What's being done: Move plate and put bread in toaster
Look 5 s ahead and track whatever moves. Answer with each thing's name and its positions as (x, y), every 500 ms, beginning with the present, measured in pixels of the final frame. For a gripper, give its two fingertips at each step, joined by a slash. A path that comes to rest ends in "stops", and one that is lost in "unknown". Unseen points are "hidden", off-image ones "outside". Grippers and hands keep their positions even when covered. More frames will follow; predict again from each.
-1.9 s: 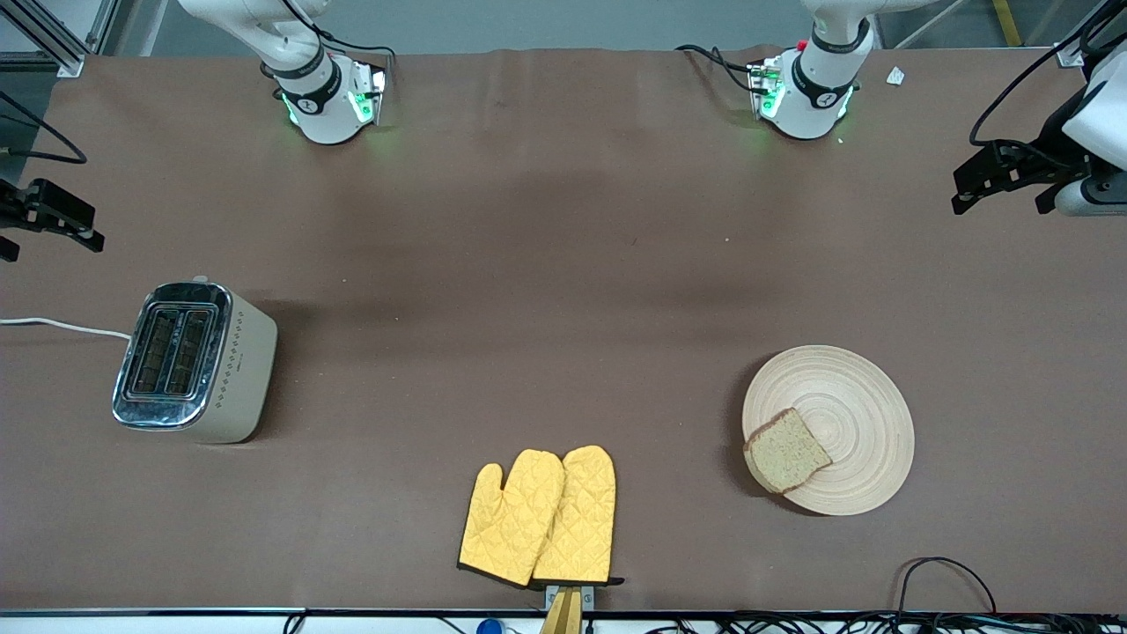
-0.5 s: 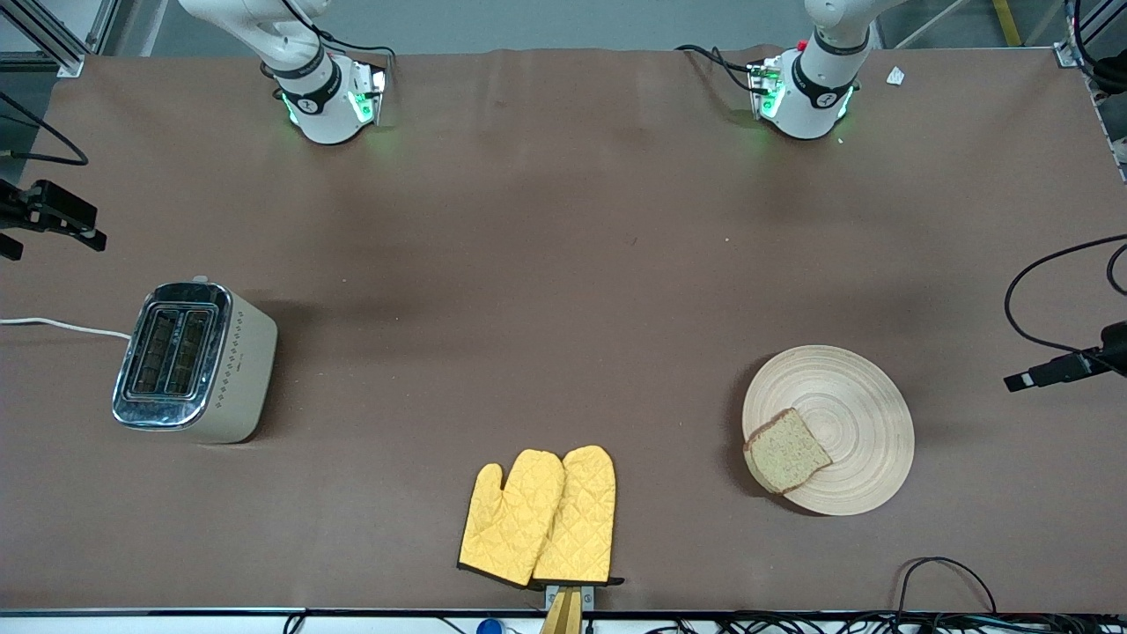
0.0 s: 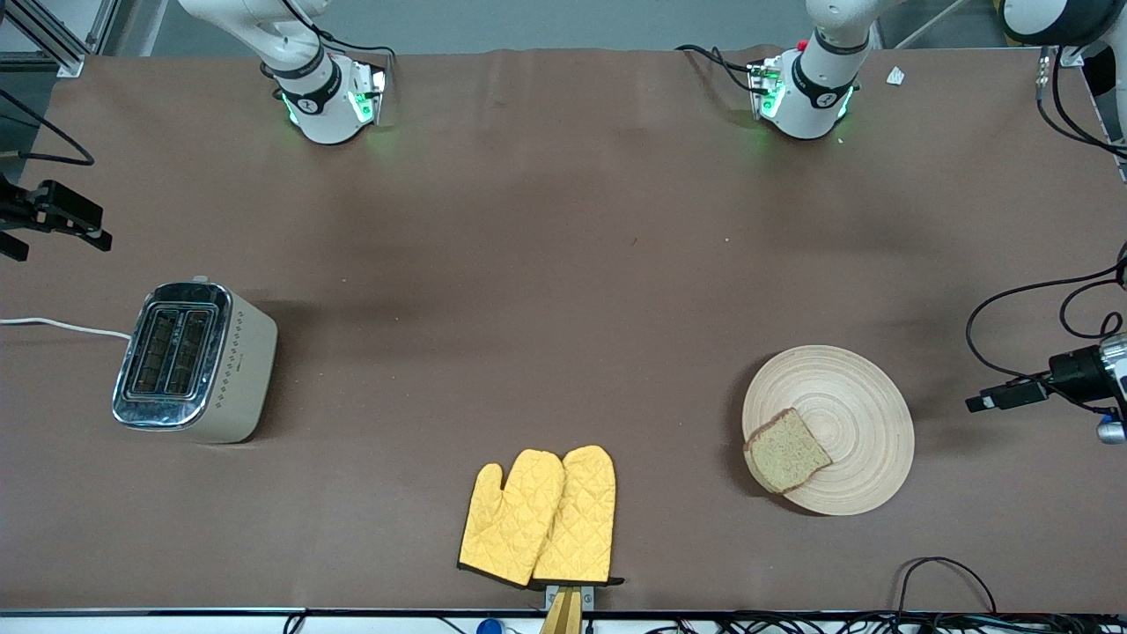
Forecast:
round wooden plate: (828, 430) (828, 430) (828, 430) (828, 430) (828, 430) (828, 430) (828, 430) (828, 430) (826, 428) (814, 417) (722, 386)
slice of bread: (787, 451) (787, 451) (787, 451) (787, 451) (787, 451) (787, 451) (787, 451) (787, 451) (786, 449) (769, 435) (672, 397)
robot's left gripper: (970, 406)/(983, 397) (944, 412)/(950, 409) (933, 418)/(935, 418) (925, 427)/(923, 427) (919, 427)/(917, 427) (913, 428)/(912, 429) (913, 428)/(912, 429) (901, 429)/(901, 429) (901, 427)/(901, 428) (889, 420)/(889, 421) (805, 401)/(805, 402)
robot's right gripper: (29, 253)/(107, 245) (40, 253)/(117, 244) (40, 253)/(117, 243) (40, 253)/(117, 243) (40, 253)/(117, 243) (41, 253)/(117, 243) (41, 253)/(118, 243) (41, 254)/(118, 244) (41, 254)/(118, 244) (41, 254)/(118, 244) (55, 256)/(131, 244)

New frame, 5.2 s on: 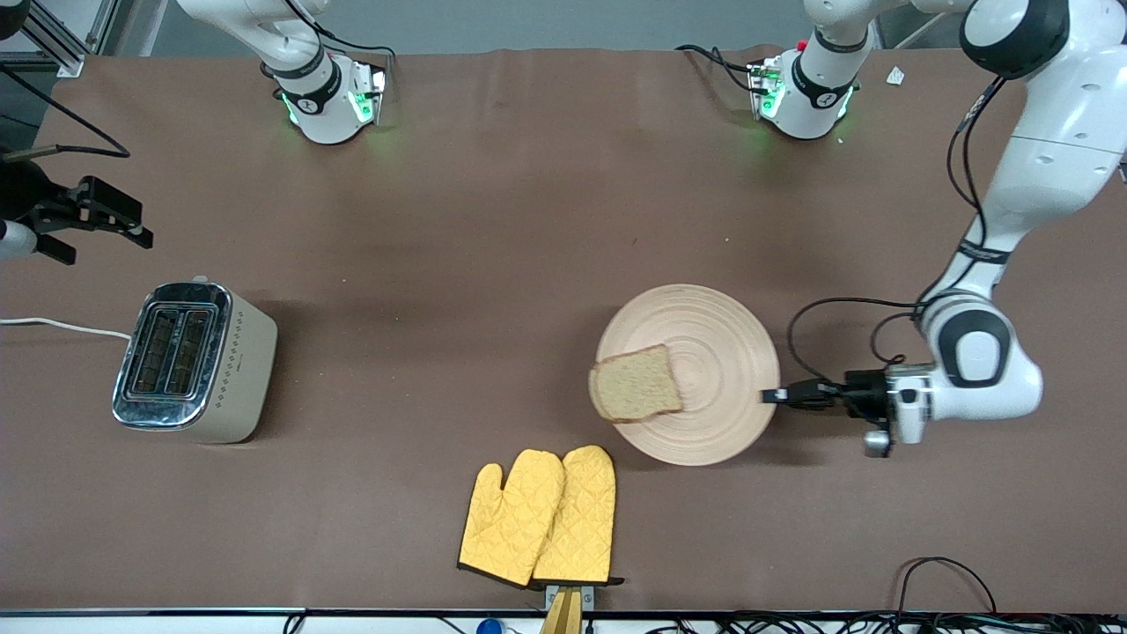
round wooden plate: (687, 375) (579, 359) (567, 351) (555, 344) (546, 338) stops
slice of bread: (636, 384) (528, 366) (519, 356) (510, 345) (504, 338) stops
robot's left gripper: (765, 396)/(766, 397) (643, 379)/(645, 380) (607, 359)/(609, 360) (614, 376)/(628, 380) (721, 413)/(745, 411) (857, 377)/(903, 379) (967, 288)/(1033, 287) (986, 242)/(1061, 237) (971, 233)/(1045, 228) (972, 225)/(1045, 219) (968, 225)/(1040, 219)
robot's right gripper: (76, 257)/(148, 243) (173, 300)/(236, 288) (313, 361)/(369, 353) (382, 366)/(433, 358) (413, 353)/(459, 348) (448, 333)/(491, 330) (445, 336)/(478, 335) (449, 337)/(475, 336) (452, 338)/(474, 337) (459, 335)/(473, 334) (471, 333)/(472, 333)

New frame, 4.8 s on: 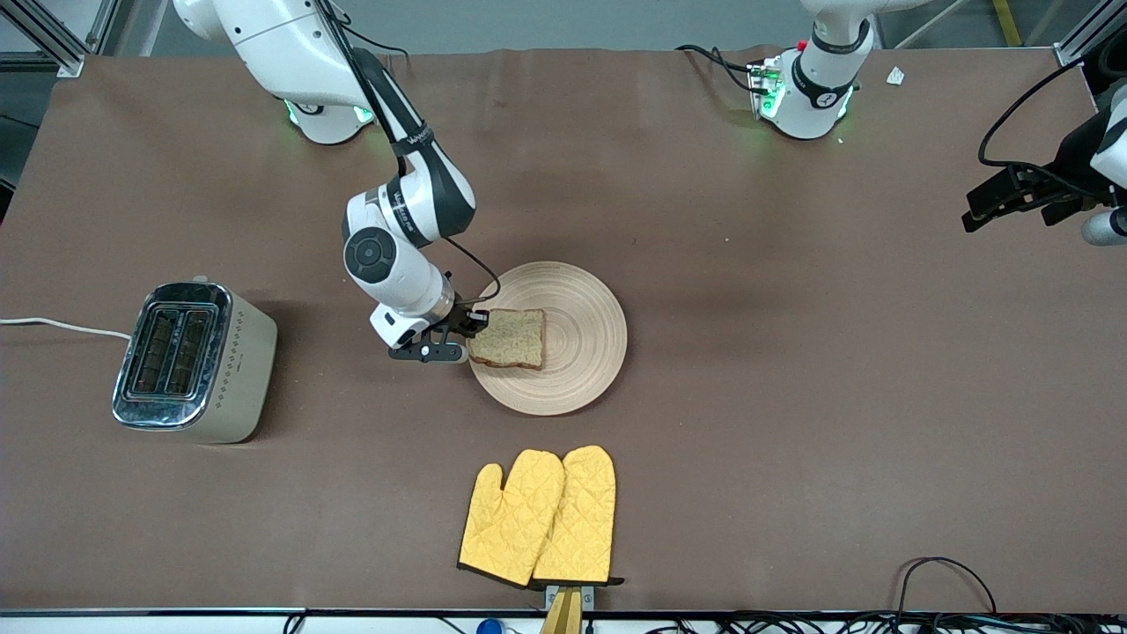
slice of bread: (505, 338) (497, 335) (437, 328) (325, 345) (229, 356) (182, 356) stops
robot's right gripper: (468, 333)/(470, 333) (465, 327)/(466, 327) (405, 314)/(407, 314) (284, 318)/(286, 318) (197, 321)/(199, 321) (116, 320)/(118, 321) (124, 317)/(126, 318) (120, 320)/(122, 321) (108, 327)/(110, 328) (114, 330)/(116, 331) (128, 340)/(130, 340)

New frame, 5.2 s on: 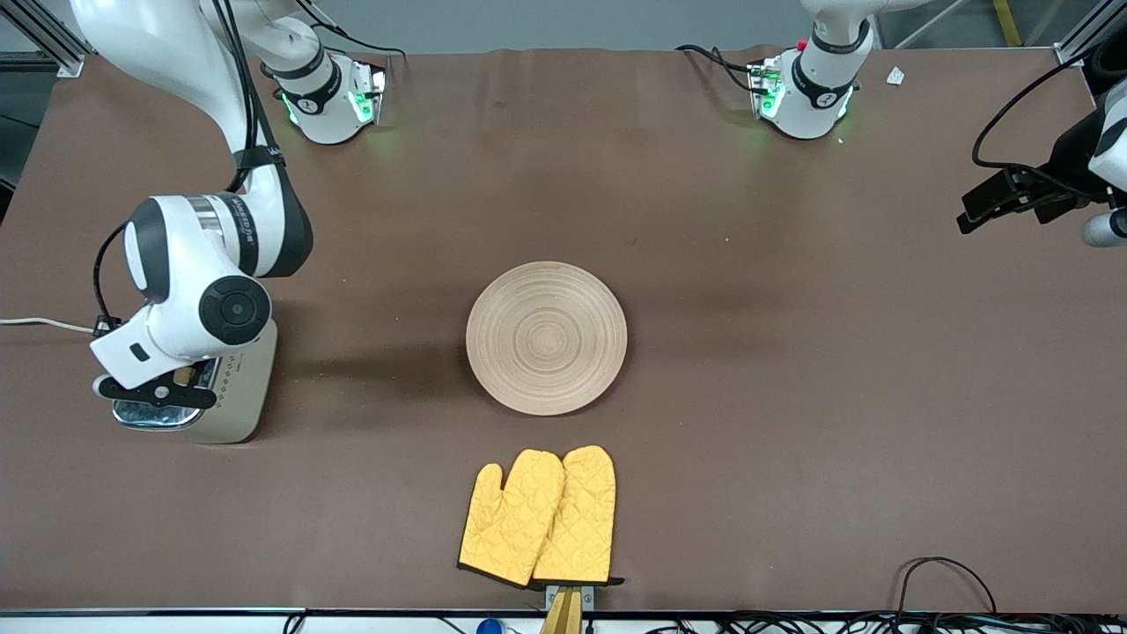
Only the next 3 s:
robot's right gripper: (126, 341)/(141, 343) (147, 335)/(213, 348) (159, 286)/(233, 305) (83, 241)/(166, 245) (18, 218)/(100, 219) (6, 219)/(86, 218) (5, 221)/(83, 218)

